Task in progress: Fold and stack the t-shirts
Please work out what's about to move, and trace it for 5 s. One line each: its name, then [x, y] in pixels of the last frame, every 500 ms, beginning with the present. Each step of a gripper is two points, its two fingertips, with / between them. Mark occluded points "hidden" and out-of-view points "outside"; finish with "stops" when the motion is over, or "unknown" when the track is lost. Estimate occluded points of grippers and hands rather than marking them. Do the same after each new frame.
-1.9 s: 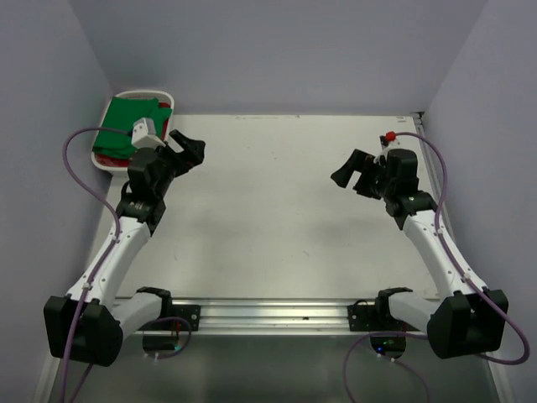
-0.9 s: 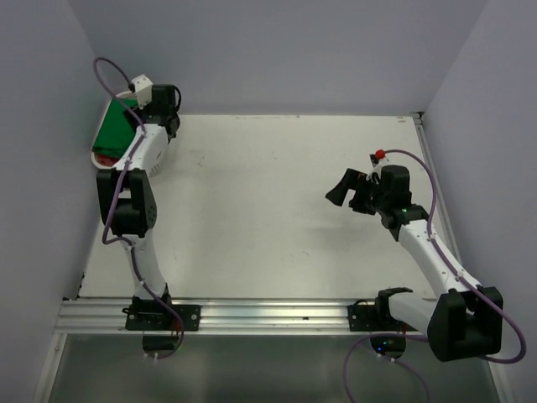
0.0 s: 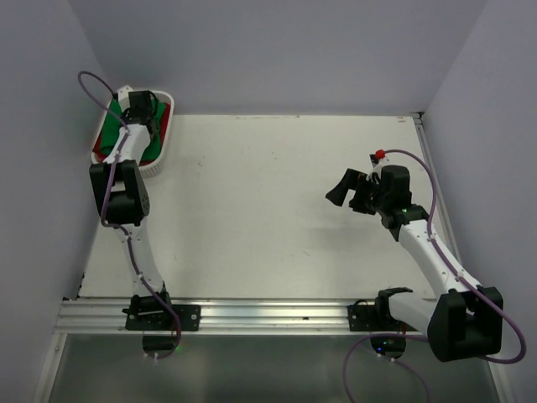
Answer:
green t-shirt: [131, 130] [154, 123] [215, 111] [248, 208] [251, 208] [251, 208] [251, 208] [251, 208] [265, 210] [271, 194] [277, 162]
robot's left gripper: [141, 133]/[142, 132] [143, 104]/[144, 103] [206, 88]/[209, 86] [251, 179]/[258, 178] [236, 154]/[241, 153] [260, 192]/[283, 195] [273, 220]/[294, 230] [273, 221]/[273, 221] [274, 171]/[274, 171] [263, 145]/[263, 146] [266, 87]/[266, 87]
robot's right gripper: [328, 195]/[349, 201] [328, 195]/[349, 201] [329, 194]/[351, 200] [332, 189]/[354, 196] [306, 196]/[328, 200] [305, 196]/[329, 199] [331, 184]/[359, 191] [333, 187]/[361, 194] [308, 203]/[334, 206] [280, 221]/[303, 218] [281, 221]/[304, 217]

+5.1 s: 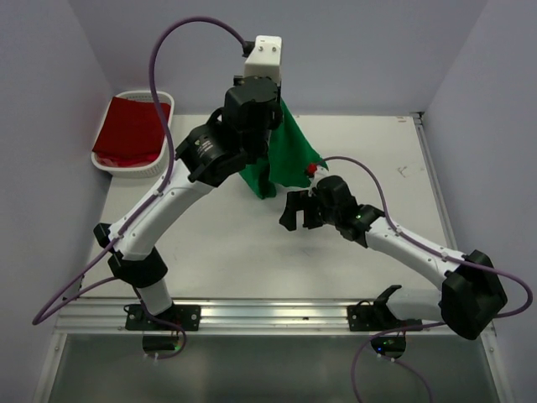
green t-shirt: [279, 154] [266, 158] [256, 166] [248, 174] [242, 182] [244, 194] [260, 207] [269, 227] stops
robot's left gripper: [268, 88]/[269, 88] [270, 90]/[270, 90] [242, 120]/[242, 120] [231, 136]/[232, 136] [228, 141]/[228, 141] [216, 156]/[217, 156] [184, 197]/[184, 197] [212, 221]/[237, 219] [285, 234]/[303, 251] [290, 238]/[304, 253] [295, 245]/[301, 251]
robot's right gripper: [281, 220]/[304, 216] [266, 208]/[291, 205] [264, 182]/[289, 179] [263, 174]/[287, 171] [253, 190]/[275, 187] [274, 194]/[274, 194] [309, 184]/[309, 184] [324, 207]/[324, 207] [320, 213]/[320, 213] stops

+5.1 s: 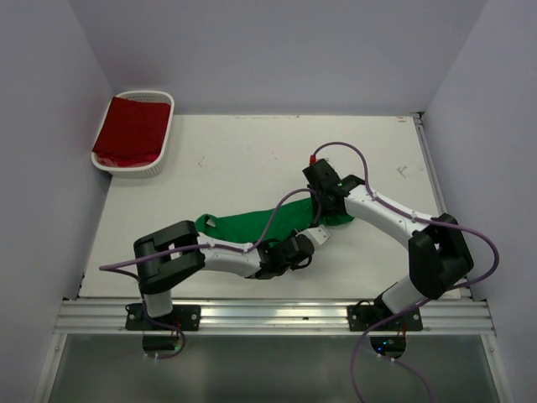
green t-shirt: [270, 230] [270, 230] [260, 225] [260, 227] [263, 236] [263, 236] [263, 236] [263, 236] [262, 233] [256, 218] [249, 214]
robot's left gripper: [296, 247]/[299, 250] [286, 231]/[286, 231] [218, 178]/[218, 178] [214, 202]/[214, 202] [210, 219]/[236, 215] [224, 196]/[244, 193] [225, 201]/[239, 200] [226, 207]/[235, 206] [232, 203]/[232, 203] [216, 146]/[216, 146] [211, 130]/[211, 130]
robot's right gripper: [320, 213]/[320, 213] [321, 212]/[321, 212] [321, 212]/[321, 212] [323, 213]/[323, 213] [324, 217]/[325, 217] [324, 220]/[324, 220] [323, 220]/[323, 220] [323, 220]/[323, 220] [323, 220]/[323, 220] [319, 220]/[320, 220] [310, 218]/[310, 218]

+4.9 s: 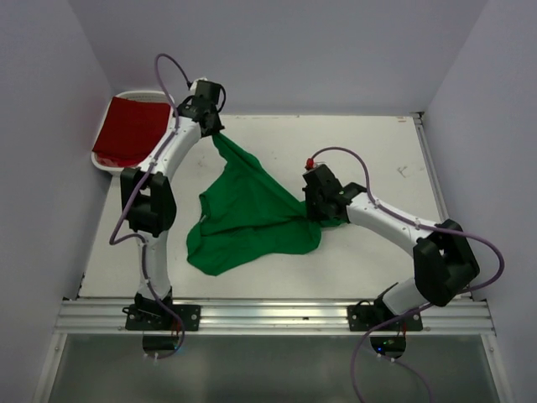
green t-shirt: [250, 215] [245, 210] [241, 206] [244, 209] [245, 209] [246, 207] [252, 197] [254, 197] [243, 230] [272, 221] [270, 203]
robot's left gripper: [211, 129]/[211, 129] [200, 124]/[200, 124] [195, 115]/[195, 115] [200, 128]/[200, 128] [202, 141]/[202, 141] [202, 140]/[202, 140] [193, 122]/[193, 122] [107, 166]/[107, 166] [156, 114]/[156, 114] [182, 131]/[182, 131] [184, 111]/[184, 111]
robot's right gripper: [311, 217]/[311, 217] [315, 249]/[331, 247] [318, 246]/[345, 243] [305, 208]/[327, 205] [319, 204]/[323, 204] [325, 200]/[325, 200] [355, 154]/[355, 154] [417, 162]/[417, 162] [367, 129]/[367, 129] [352, 142]/[352, 142] [368, 138]/[368, 138]

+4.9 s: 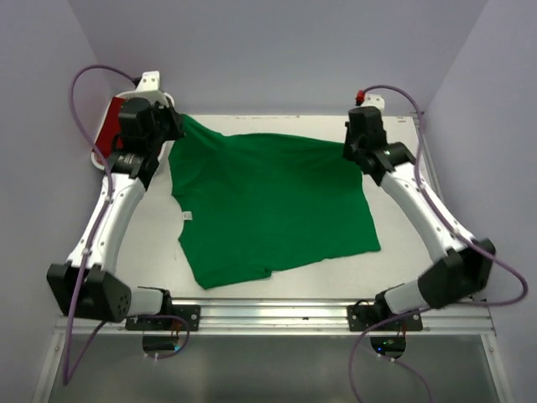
green t-shirt: [268, 200] [273, 211] [267, 245] [269, 211] [270, 197] [271, 192] [273, 188] [274, 187] [274, 187] [275, 194] [276, 209]
robot's left gripper: [183, 116]/[183, 116] [115, 173]/[115, 173] [132, 121]/[132, 121] [173, 99]/[173, 99] [192, 122]/[192, 122] [203, 108]/[203, 108] [192, 102]/[217, 98] [218, 136]/[221, 136] [219, 173]/[219, 173] [226, 189]/[226, 189] [224, 208]/[224, 208]
robot's right gripper: [355, 146]/[355, 146] [446, 171]/[446, 171] [431, 134]/[431, 134] [372, 128]/[372, 128] [359, 142]/[359, 142] [355, 117]/[355, 117] [347, 113]/[371, 119] [360, 135]/[360, 135] [343, 180]/[343, 180] [343, 197]/[343, 197] [345, 217]/[345, 217]

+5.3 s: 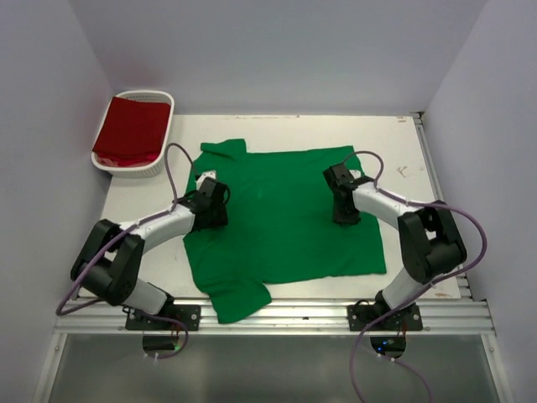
robot's left gripper: [212, 222]/[224, 220] [228, 267]/[251, 271] [217, 306]/[236, 318] [217, 324]/[229, 334] [216, 323]/[228, 333] [220, 316]/[232, 325] [226, 310]/[234, 316] [229, 308]/[229, 308] [227, 296]/[234, 300] [225, 294]/[233, 299] [225, 290]/[232, 294]
robot's right gripper: [341, 222]/[349, 223] [338, 223]/[361, 226] [341, 233]/[364, 235] [342, 234]/[364, 236] [343, 234]/[364, 236] [343, 234]/[364, 236] [345, 234]/[362, 235] stops

